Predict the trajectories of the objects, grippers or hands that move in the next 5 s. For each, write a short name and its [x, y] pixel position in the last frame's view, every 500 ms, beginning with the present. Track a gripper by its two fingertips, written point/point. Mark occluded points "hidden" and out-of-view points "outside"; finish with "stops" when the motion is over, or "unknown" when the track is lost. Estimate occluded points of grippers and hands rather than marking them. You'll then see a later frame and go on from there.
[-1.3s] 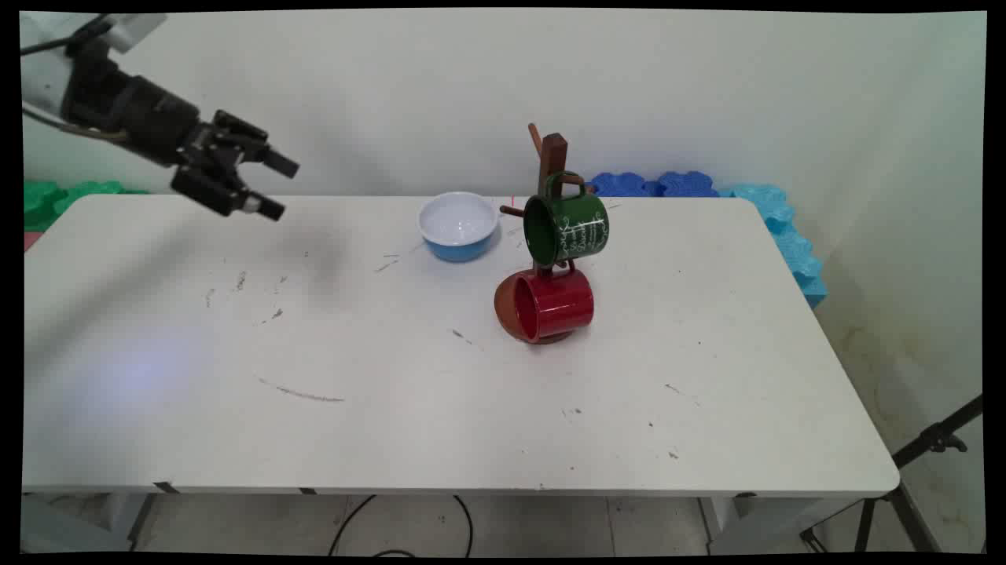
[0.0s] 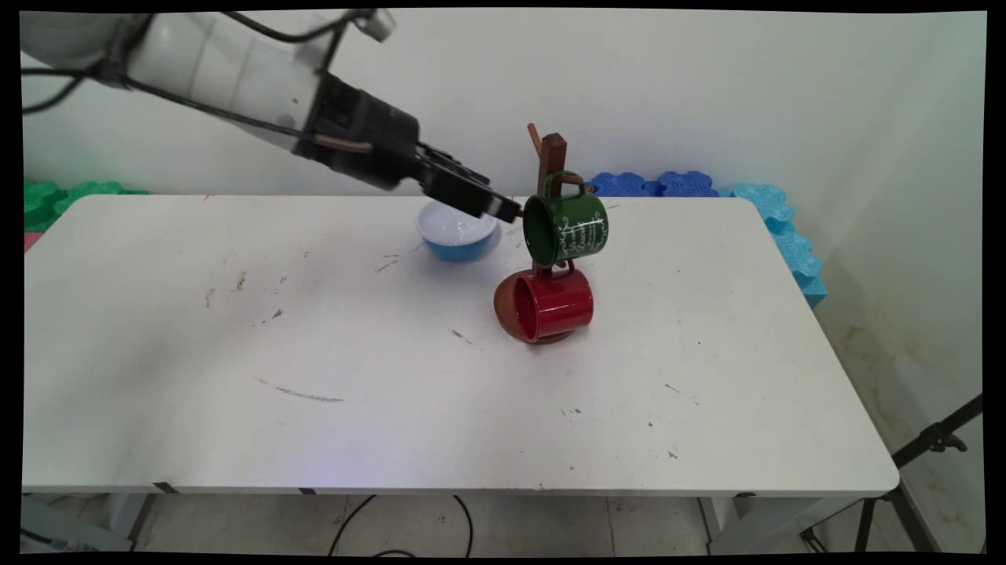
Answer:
green mug: [566, 224] [566, 224] [566, 224] [570, 224] [574, 224] [583, 223] [593, 220] [569, 222] [523, 227] [446, 236] [395, 240]
robot gripper: [516, 215]/[487, 184] [550, 229]/[518, 199] [585, 243]/[549, 214] [595, 244]/[570, 224] [600, 243]/[589, 232] [609, 241]/[602, 232] [618, 239]/[612, 230] [590, 248]/[584, 236] [539, 259]/[535, 245] [451, 268]/[452, 255] [397, 271]/[398, 259]

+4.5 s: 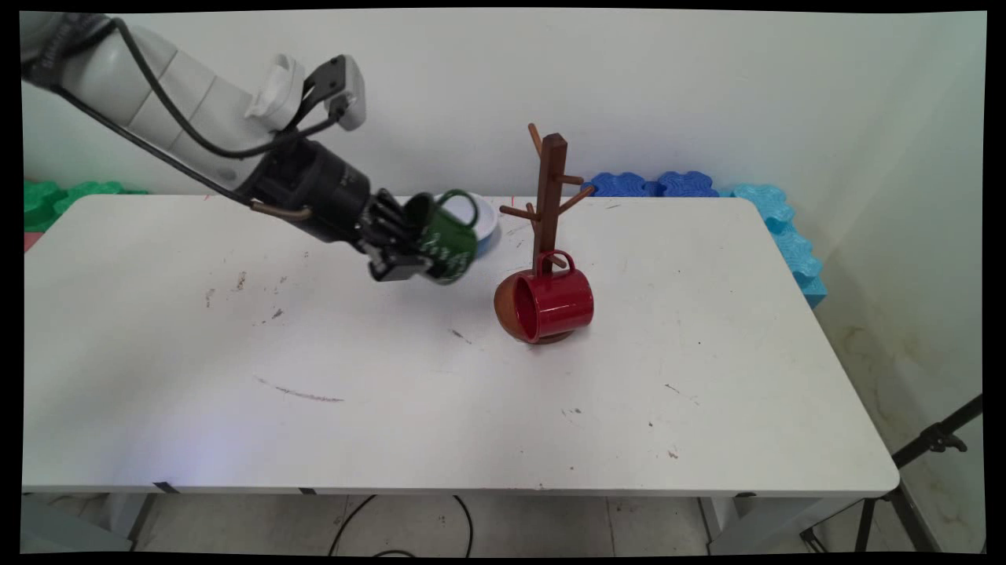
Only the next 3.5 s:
green mug: [440, 237] [391, 240] [385, 246] [403, 258] [413, 265] [423, 273] [426, 279] [427, 283]
robot gripper: [445, 268]/[446, 256] [393, 271]/[395, 259] [381, 276]/[384, 265] [400, 286]/[401, 275] [410, 293]/[412, 282] [419, 300]/[421, 289] [421, 304]/[423, 293] [420, 321]/[427, 290]

